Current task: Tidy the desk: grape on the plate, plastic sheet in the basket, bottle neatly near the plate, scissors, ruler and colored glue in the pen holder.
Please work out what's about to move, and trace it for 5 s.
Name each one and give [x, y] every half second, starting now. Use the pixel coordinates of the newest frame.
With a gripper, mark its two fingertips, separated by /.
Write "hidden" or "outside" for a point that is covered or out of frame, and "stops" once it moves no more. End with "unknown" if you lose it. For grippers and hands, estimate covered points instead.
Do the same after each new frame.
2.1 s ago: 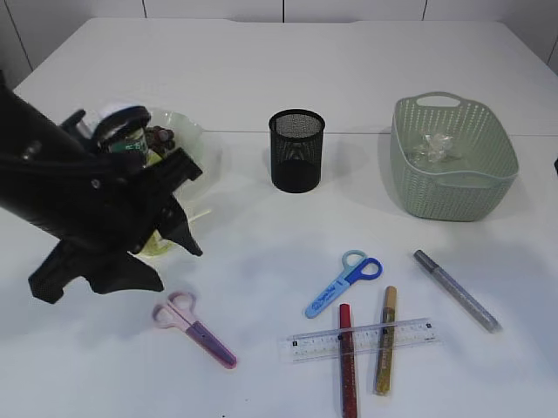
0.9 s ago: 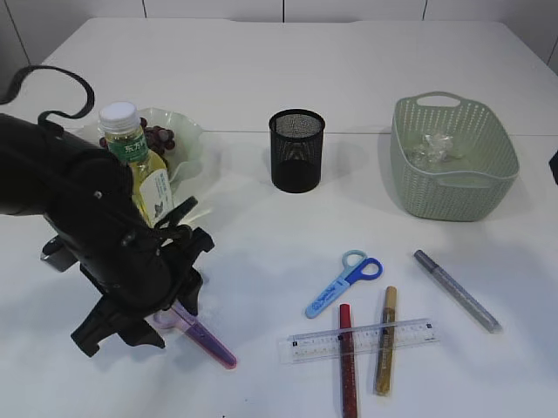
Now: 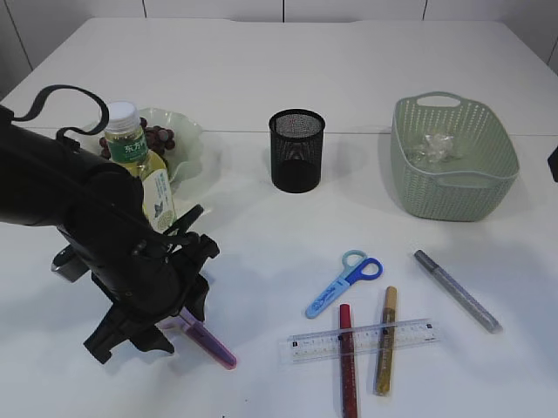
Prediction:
pink scissors: [193, 328] [193, 328] [193, 328] [193, 328] [193, 328] [193, 328] [188, 327] [184, 326] [179, 327] [187, 312] [196, 297]
robot's left gripper: [170, 342]/[194, 315] [172, 342]/[196, 316] [184, 327]/[207, 303] [177, 338]/[201, 313] [180, 339]/[204, 315] [180, 338]/[203, 314] [181, 336]/[194, 323] [175, 327]/[185, 319] [167, 334]/[177, 327] [163, 334]/[175, 329] [165, 320]/[166, 320]

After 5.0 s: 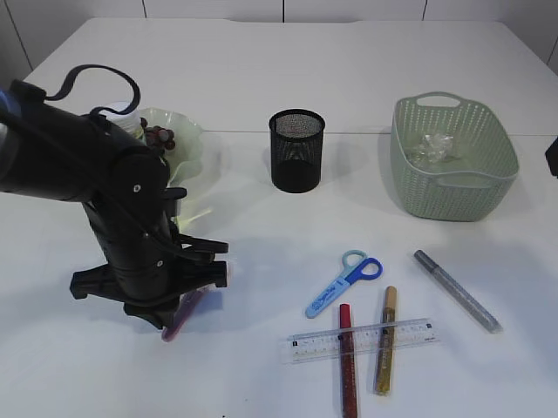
robot's left gripper: [165, 319]/[165, 319] [164, 310]/[172, 310] [167, 276]/[197, 278] [176, 272]/[203, 278] [181, 282]/[208, 289] [182, 278]/[208, 285] [184, 282]/[210, 289] [188, 285]/[212, 292] [188, 291]/[206, 297] [191, 293]/[201, 297] [188, 293]/[199, 297]

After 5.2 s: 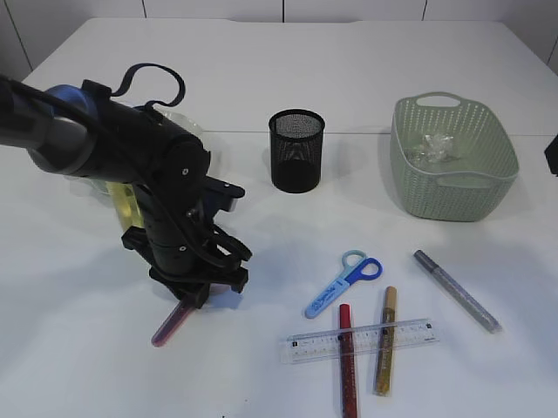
pink scissors: [192, 302] [187, 297] [189, 274] [200, 240] [218, 203] [232, 180] [245, 158] [261, 129] [275, 102] [286, 94] [295, 93]
robot's left gripper: [185, 296]/[196, 300] [182, 290]/[193, 294] [185, 266]/[195, 269] [191, 238]/[201, 241] [215, 193]/[226, 195] [219, 189]/[230, 191] [234, 159]/[245, 160] [254, 122]/[264, 122] [265, 98]/[275, 98] [274, 95]/[284, 94] [290, 82]/[301, 82]
robot's right gripper: [555, 164]/outside [555, 164]/outside [555, 164]/outside [554, 164]/outside [546, 156]/outside [474, 137]/[514, 146] [469, 137]/[508, 145] [470, 137]/[509, 145] [471, 140]/[510, 147] [474, 143]/[513, 149] [475, 145]/[514, 150]

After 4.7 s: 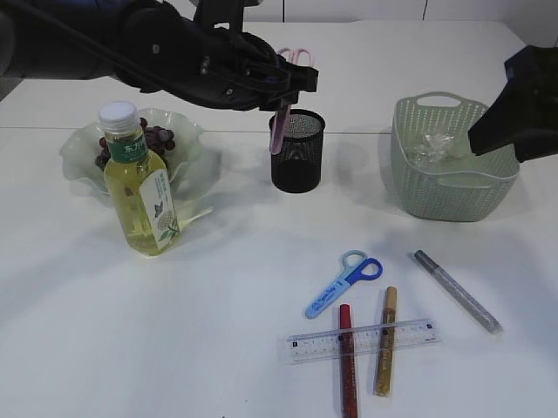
pink scissors: [289, 95] [297, 91] [289, 83] [283, 78] [288, 74] [292, 70] [293, 77] [294, 84] [294, 107] [291, 148] [291, 146]
robot's left gripper: [278, 93]/[288, 93] [289, 87]/[299, 86] [270, 67]/[280, 66] [274, 76]/[283, 75] [278, 73]/[288, 72] [282, 69]/[292, 68] [283, 70]/[292, 69] [285, 82]/[294, 81] [281, 83]/[298, 81] [277, 90]/[298, 89] [242, 39]/[263, 39]

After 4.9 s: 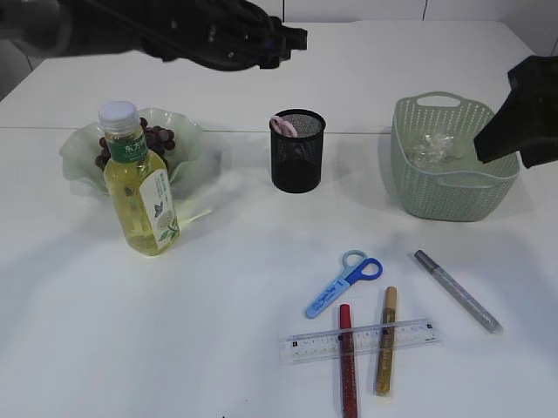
robot's left gripper: [260, 50]/[280, 49] [132, 15]/[157, 21] [91, 50]/[116, 59] [15, 132]/[40, 138] outside outside outside outside outside stops
robot's right gripper: [480, 152]/[519, 156] [478, 150]/[517, 155] [460, 139]/[498, 149] [452, 140]/[489, 155] [390, 158]/[434, 175] [352, 238]/[390, 263] [332, 237]/[364, 262] [335, 250]/[367, 271] [328, 268]/[361, 286] stops

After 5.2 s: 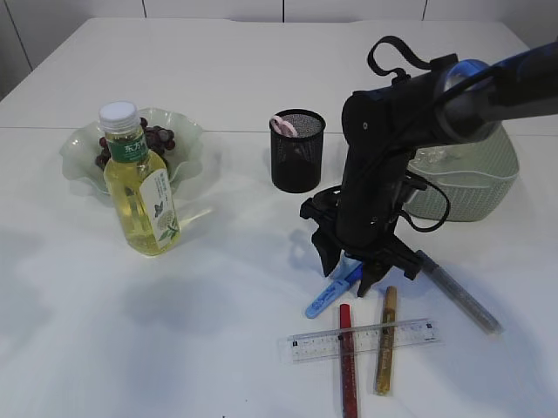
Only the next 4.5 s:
blue scissors: [345, 281] [345, 281] [346, 281] [346, 280] [340, 278] [329, 274] [330, 243] [336, 202] [341, 135] [340, 59]
robot's right gripper: [329, 273]/[361, 291] [328, 278]/[359, 296] [337, 282]/[352, 292] [337, 280]/[352, 289] [338, 280]/[350, 288] [326, 271]/[338, 279] [311, 256]/[323, 264] [319, 216]/[331, 224] [329, 132]/[338, 141] [333, 50]/[342, 60]

